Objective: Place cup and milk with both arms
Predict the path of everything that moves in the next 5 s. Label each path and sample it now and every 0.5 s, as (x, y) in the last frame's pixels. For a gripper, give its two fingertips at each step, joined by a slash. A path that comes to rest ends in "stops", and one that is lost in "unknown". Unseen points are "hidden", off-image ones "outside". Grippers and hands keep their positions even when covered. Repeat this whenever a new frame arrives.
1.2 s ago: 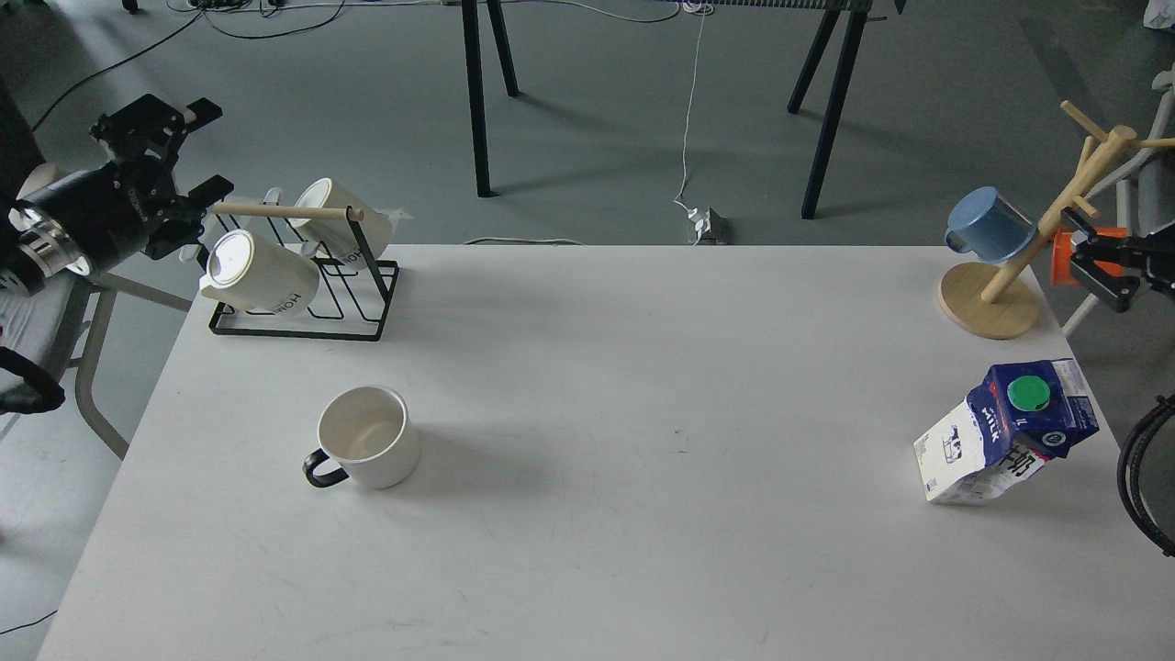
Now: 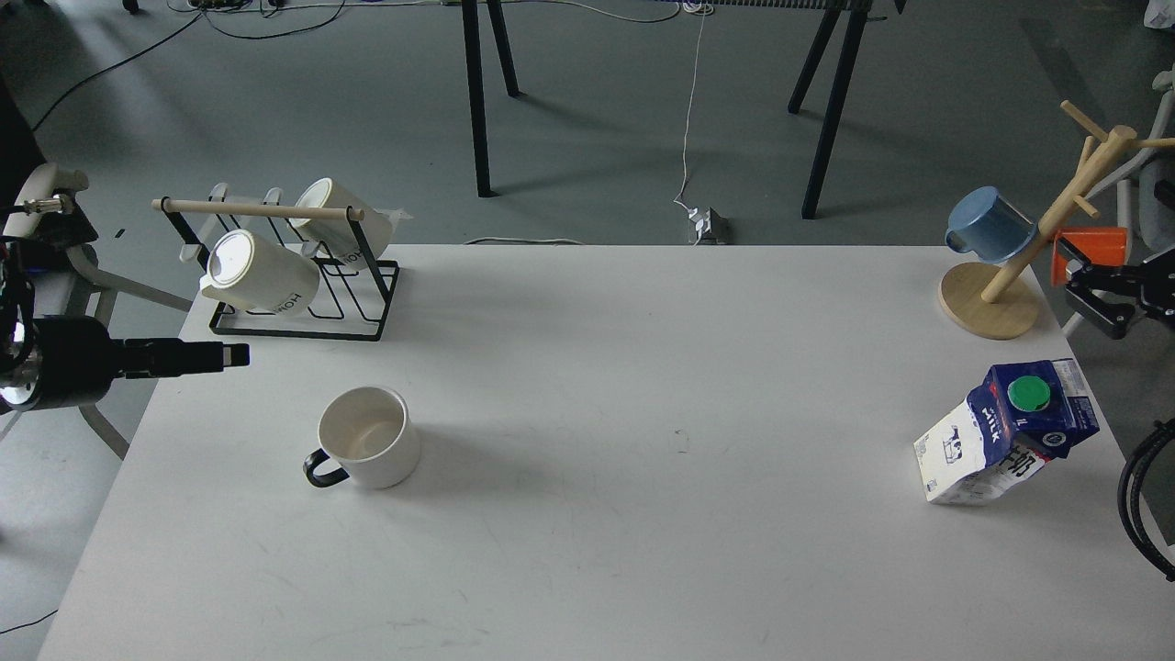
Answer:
white mug with black handle: (365, 437) (365, 437) (365, 437) (365, 437) (391, 397) (439, 321) (620, 386) (611, 451) (591, 446) stops
robot's left gripper: (244, 366)/(184, 362) (344, 392)/(291, 382) (367, 402)/(316, 392) (377, 402)/(343, 395) (349, 400)/(349, 400) (405, 296)/(405, 296) (618, 390)/(618, 390) (598, 418)/(591, 413) (587, 416)/(550, 397) (449, 128)/(439, 178) (223, 68)/(254, 138)
robot's right gripper: (1155, 191)/(1063, 241) (1155, 196)/(1064, 246) (1158, 201)/(1067, 251) (1161, 209)/(1070, 258) (1163, 210)/(1072, 259) outside/(1115, 257) outside/(1154, 240) outside/(1149, 244) outside/(1147, 245) outside outside

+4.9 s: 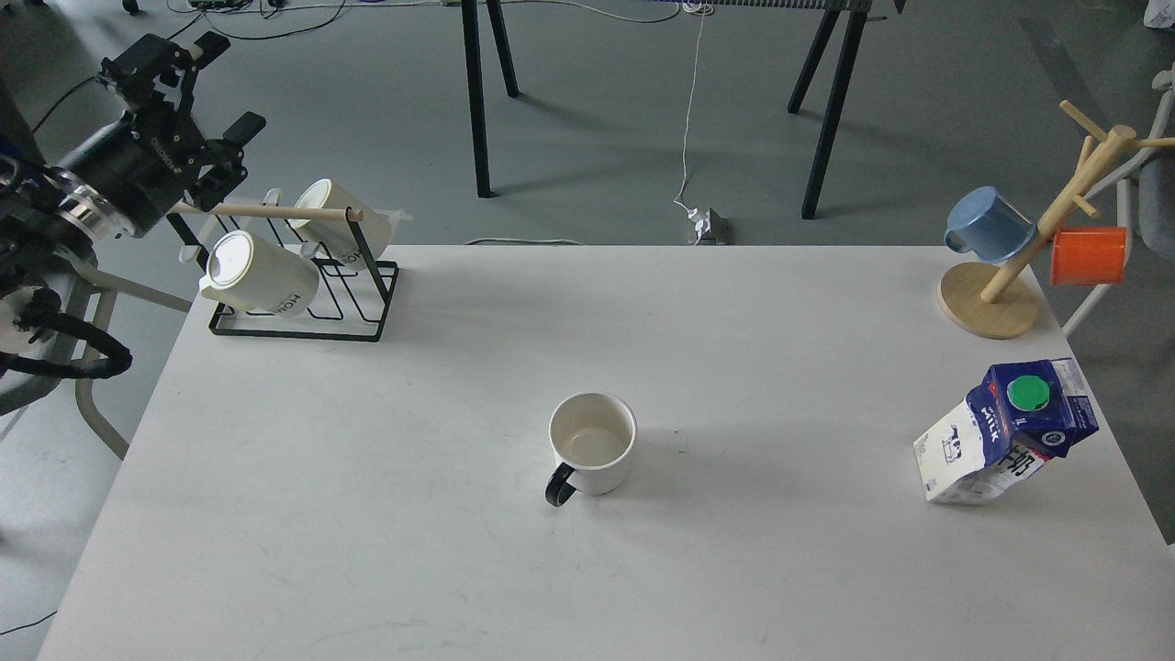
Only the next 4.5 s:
blue and white milk carton: (1002, 432) (1002, 432) (1002, 432) (1002, 431) (987, 422) (906, 399) (736, 404) (710, 418) stops
robot's left gripper: (225, 61)/(257, 132) (224, 70)/(255, 140) (229, 102)/(257, 170) (232, 114)/(258, 181) (233, 133)/(257, 197) (242, 145)/(261, 209) (238, 149)/(258, 213) (238, 152)/(257, 215) (239, 153)/(257, 216) (242, 193)/(259, 254)
robot's right gripper: outside (1081, 536)/(1010, 558) (1046, 483)/(977, 507) (1035, 424)/(966, 446) (995, 408)/(969, 416) (920, 366)/(896, 378) (737, 388)/(717, 407) (722, 399)/(684, 437) (775, 421)/(724, 478) (1051, 324)/(973, 377)

